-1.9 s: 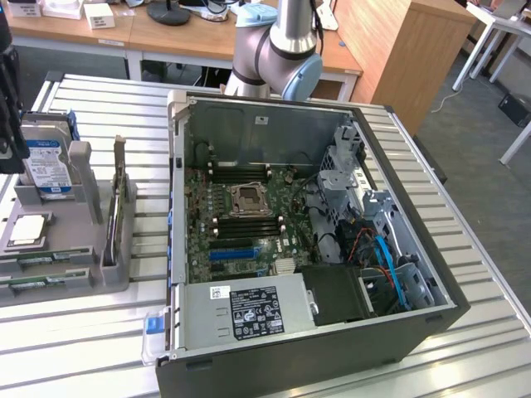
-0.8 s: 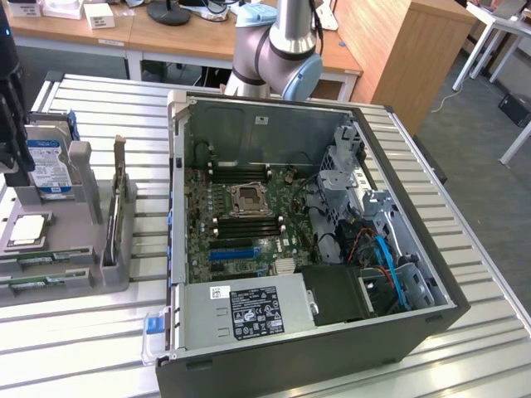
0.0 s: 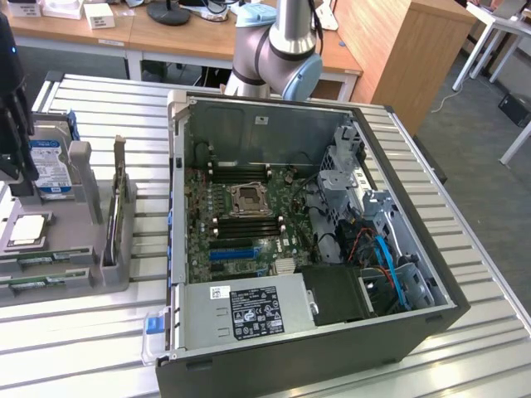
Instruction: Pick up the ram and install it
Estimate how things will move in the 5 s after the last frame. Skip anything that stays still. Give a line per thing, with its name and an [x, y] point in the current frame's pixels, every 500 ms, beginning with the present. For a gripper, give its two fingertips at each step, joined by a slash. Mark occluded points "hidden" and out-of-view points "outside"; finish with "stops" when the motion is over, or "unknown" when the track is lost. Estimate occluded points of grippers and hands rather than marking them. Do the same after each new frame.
black robot gripper: [22, 196]/[26, 187] [25, 201]/[28, 192] [28, 206]/[30, 197] [31, 213]/[33, 204] [32, 217]/[35, 208] [34, 220]/[36, 211] [35, 222]/[37, 213] [33, 227]/[36, 218] [31, 233]/[34, 223] [29, 238]/[32, 229] [29, 239]/[32, 230]

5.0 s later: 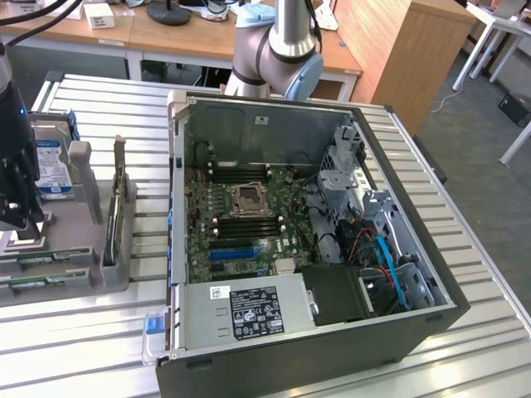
black robot gripper: [29, 239]/[32, 230] [28, 241]/[31, 231] [29, 244]/[32, 235] [32, 248]/[34, 239] [34, 252]/[36, 243] [35, 255]/[37, 246] [35, 258]/[38, 249] [34, 262]/[37, 253] [35, 265]/[37, 256] [36, 267]/[39, 258] [37, 269]/[40, 260]

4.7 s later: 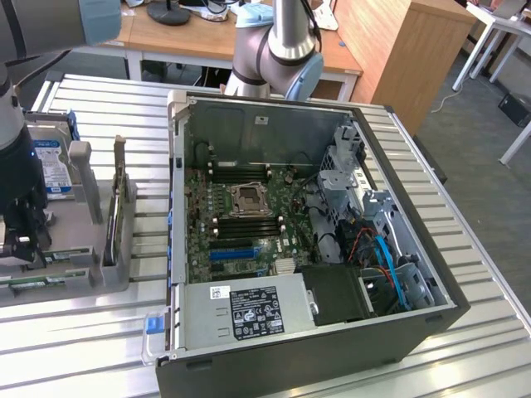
black robot gripper: [37, 268]/[39, 259] [38, 270]/[40, 261] [39, 272]/[41, 262] [40, 274]/[42, 265] [41, 277]/[44, 268] [42, 279]/[44, 270] [42, 281]/[45, 272] [43, 283]/[46, 273] [45, 284]/[48, 275] [48, 286]/[49, 277] [49, 287]/[51, 278]

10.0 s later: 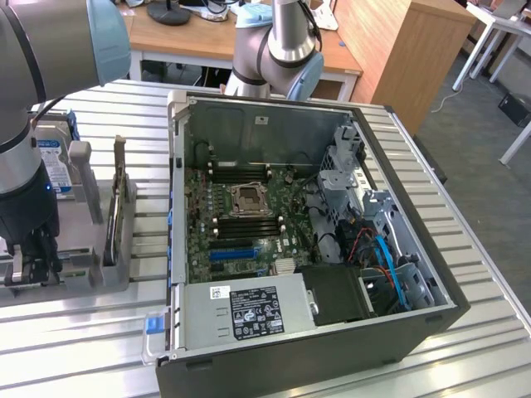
green RAM stick: [42, 282] [42, 282] [42, 282] [42, 282] [41, 279] [39, 275] [35, 267] [31, 258] [27, 247] [21, 234] [15, 223]
black robot gripper: [50, 284]/[51, 279] [50, 284]/[51, 279] [50, 283]/[51, 279] [51, 282]/[51, 279] [50, 280]/[50, 277] [47, 275]/[48, 273] [44, 268]/[45, 265] [39, 258]/[40, 255] [33, 247]/[34, 244] [27, 233]/[27, 230] [21, 222]/[22, 220]

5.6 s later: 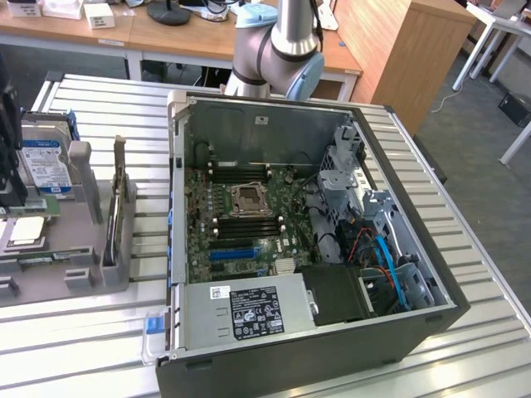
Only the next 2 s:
green RAM stick: [8, 208] [6, 199] [4, 190] [2, 181] [0, 173]
black robot gripper: [13, 206]/[14, 204] [10, 197]/[10, 195] [6, 188]/[7, 185] [3, 178]/[3, 176] [0, 171]/[0, 168]

